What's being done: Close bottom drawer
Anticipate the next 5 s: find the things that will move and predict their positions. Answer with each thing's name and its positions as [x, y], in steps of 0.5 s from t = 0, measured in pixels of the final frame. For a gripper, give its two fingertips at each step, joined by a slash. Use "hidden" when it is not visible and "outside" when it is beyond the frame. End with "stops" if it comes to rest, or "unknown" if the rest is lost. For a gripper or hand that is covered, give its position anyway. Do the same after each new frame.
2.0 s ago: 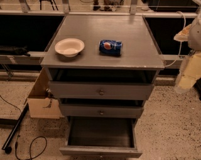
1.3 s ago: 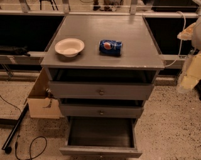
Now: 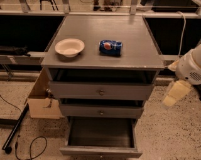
robot gripper with yellow fingers: [165, 107]/[168, 67] [159, 110]/[163, 74] [153, 113]/[159, 80] [132, 132]/[142, 104] [126, 138]/[136, 112] [121, 142]/[134, 116] [113, 147]/[131, 123] [113, 144]/[132, 120] [115, 143]/[134, 120] [119, 151]/[139, 126] [121, 155]/[140, 130]

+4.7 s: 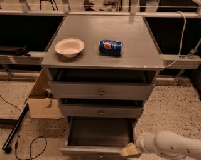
robot gripper with yellow fingers: [121, 154]/[141, 128] [121, 156]/[139, 130] [122, 158]/[137, 132] [123, 159]/[134, 133] [124, 159]/[131, 132] [123, 159]/[129, 134] [122, 159]/[126, 136] [120, 159]/[124, 139] [119, 159]/[122, 145] [118, 159]/[121, 148] [115, 159]/[117, 154]

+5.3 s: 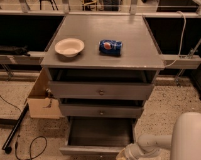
gray wooden drawer with knob: [101, 137] [101, 137] [101, 137] [101, 136] [101, 135] [101, 132] [101, 129] [101, 128] [101, 127] [101, 126] [101, 124]
robot gripper with yellow fingers: [116, 159]/[117, 158] [115, 159]/[116, 159] [115, 159]/[115, 158] [115, 159]/[115, 157] [116, 158]/[115, 156] [114, 157]/[116, 150] [113, 157]/[117, 143] [114, 152]/[116, 143] [116, 148]/[115, 143] [116, 147]/[115, 141] [113, 150]/[118, 137]

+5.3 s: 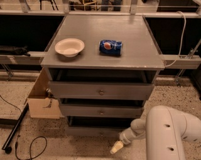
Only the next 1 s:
robot gripper with yellow fingers: [111, 152]/[119, 133] [112, 147]/[115, 137] [114, 140]/[112, 138]

